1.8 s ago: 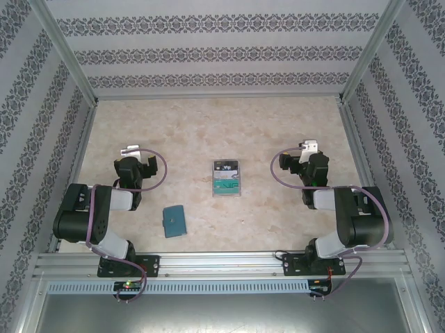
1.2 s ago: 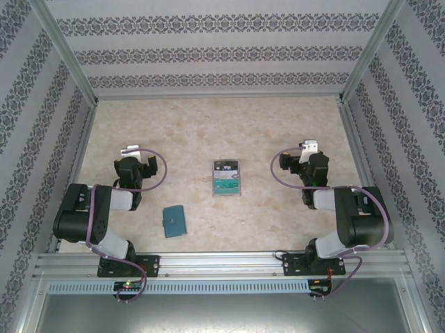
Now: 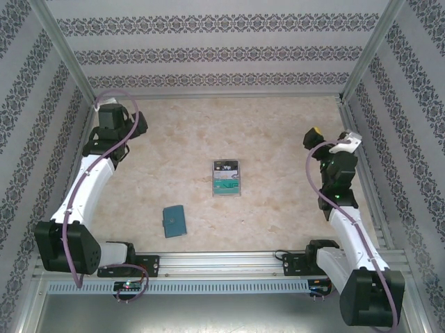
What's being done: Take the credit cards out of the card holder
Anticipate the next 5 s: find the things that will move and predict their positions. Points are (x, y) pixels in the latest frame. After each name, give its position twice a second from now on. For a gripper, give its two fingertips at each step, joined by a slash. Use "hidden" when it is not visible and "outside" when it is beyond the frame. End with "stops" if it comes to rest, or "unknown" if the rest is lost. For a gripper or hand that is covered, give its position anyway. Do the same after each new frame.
blue card holder: (175, 221) (175, 221) (175, 221) (175, 221) (175, 221) (177, 218) (188, 202) (189, 200) (190, 198) (190, 197) (189, 201)
robot's left gripper: (106, 124)/(131, 112) (126, 180)/(147, 165) (149, 209)/(162, 200) (163, 213)/(176, 209) (167, 213)/(178, 211) (172, 210)/(172, 210) (185, 189)/(185, 189) (188, 188)/(188, 188) (186, 185)/(186, 185) (168, 184)/(168, 184) (170, 191)/(170, 191)
robot's right gripper: (313, 129)/(335, 139) (277, 123)/(296, 132) (229, 154)/(251, 154) (223, 165)/(245, 163) (221, 167)/(244, 165) (219, 169)/(242, 166) (212, 172)/(227, 171) (195, 185)/(204, 187) (193, 189)/(198, 191) (198, 187)/(198, 187) (193, 194)/(200, 196)

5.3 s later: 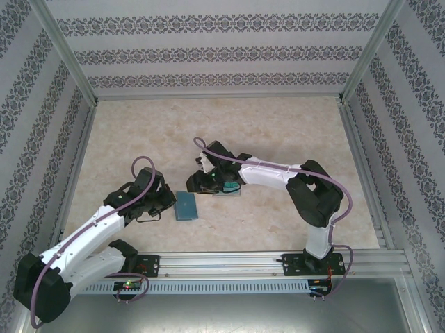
robot's left gripper: (171, 192)/(171, 192) (173, 191)/(173, 191) (176, 180)/(176, 180) (171, 181)/(171, 181) (167, 184)/(167, 184) (164, 186)/(164, 186) (152, 194)/(165, 187) (168, 206)/(178, 201) (172, 207)/(181, 203) (180, 203)/(189, 198) (191, 194)/(198, 191)
robot's right gripper: (188, 193)/(197, 194) (187, 192)/(199, 190) (185, 191)/(197, 190) (194, 195)/(207, 194) (192, 204)/(204, 203) (200, 203)/(200, 203) (207, 207)/(207, 207) (206, 206)/(206, 206) (206, 206)/(206, 206) (206, 206)/(206, 206) (205, 203)/(208, 203)

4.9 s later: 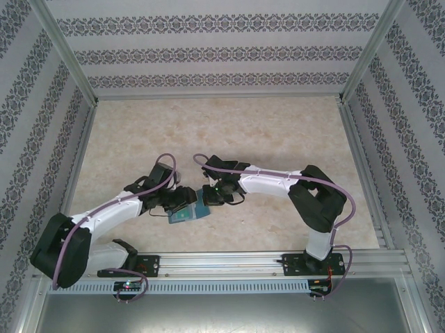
robot's left gripper: (188, 197)/(196, 193) (192, 193)/(198, 191) (175, 197)/(180, 195) (172, 203)/(177, 200) (172, 205)/(174, 204) stops
robot's right gripper: (206, 205)/(207, 205) (206, 194)/(211, 194) (205, 204)/(206, 204) (206, 209)/(207, 209) (194, 203)/(197, 202) (187, 201)/(190, 201) (188, 206)/(191, 206) (188, 208)/(191, 208) (190, 209)/(190, 209) stops

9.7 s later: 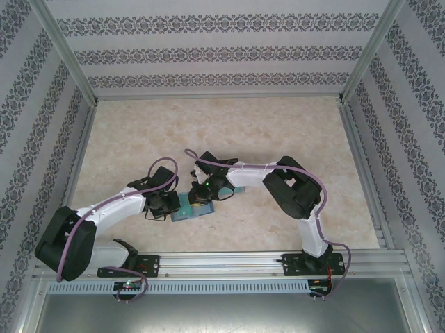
teal credit card: (184, 206) (186, 206) (188, 205) (192, 204) (196, 199) (202, 187) (211, 181) (223, 182) (233, 182) (236, 181) (240, 179)
clear card stand with cards: (229, 177) (229, 177) (230, 176) (231, 176) (232, 176) (232, 176) (232, 176) (232, 176) (232, 176) (233, 175) (240, 174)
robot's left gripper: (174, 202)/(174, 202) (174, 202)/(174, 202) (174, 202)/(174, 202) (173, 202)/(174, 202) (173, 202)/(173, 202) (172, 203)/(172, 203) (169, 188)/(180, 185) (160, 184)/(184, 177) (175, 178)/(190, 175) (206, 169)/(209, 168) (223, 162)/(225, 161)
robot's right gripper: (189, 206)/(190, 206) (193, 205)/(193, 205) (192, 205)/(195, 206) (192, 204)/(193, 205) (202, 202)/(202, 202) (205, 196)/(206, 196) (221, 180)/(221, 180) (240, 178)/(240, 178) (241, 175)/(241, 175) (247, 170)/(247, 170) (250, 174)/(250, 174)

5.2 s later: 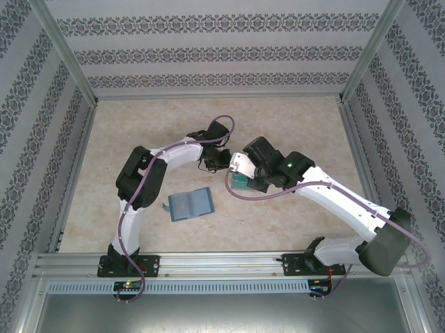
robot's left gripper: (227, 160)/(230, 160) (204, 152)/(222, 149) (171, 157)/(192, 151) (166, 161)/(187, 154) (164, 163)/(185, 155) (163, 164)/(184, 157) (159, 179)/(176, 172) (163, 195)/(172, 190) (170, 198)/(174, 197) (171, 202)/(174, 201) (171, 205)/(176, 203)
robot's right gripper: (251, 176)/(251, 176) (253, 178)/(253, 178) (250, 175)/(250, 174) (250, 178)/(250, 177) (248, 180)/(249, 175) (248, 169)/(250, 165) (222, 168)/(222, 168) (211, 196)/(211, 196) (212, 203)/(212, 203) stops

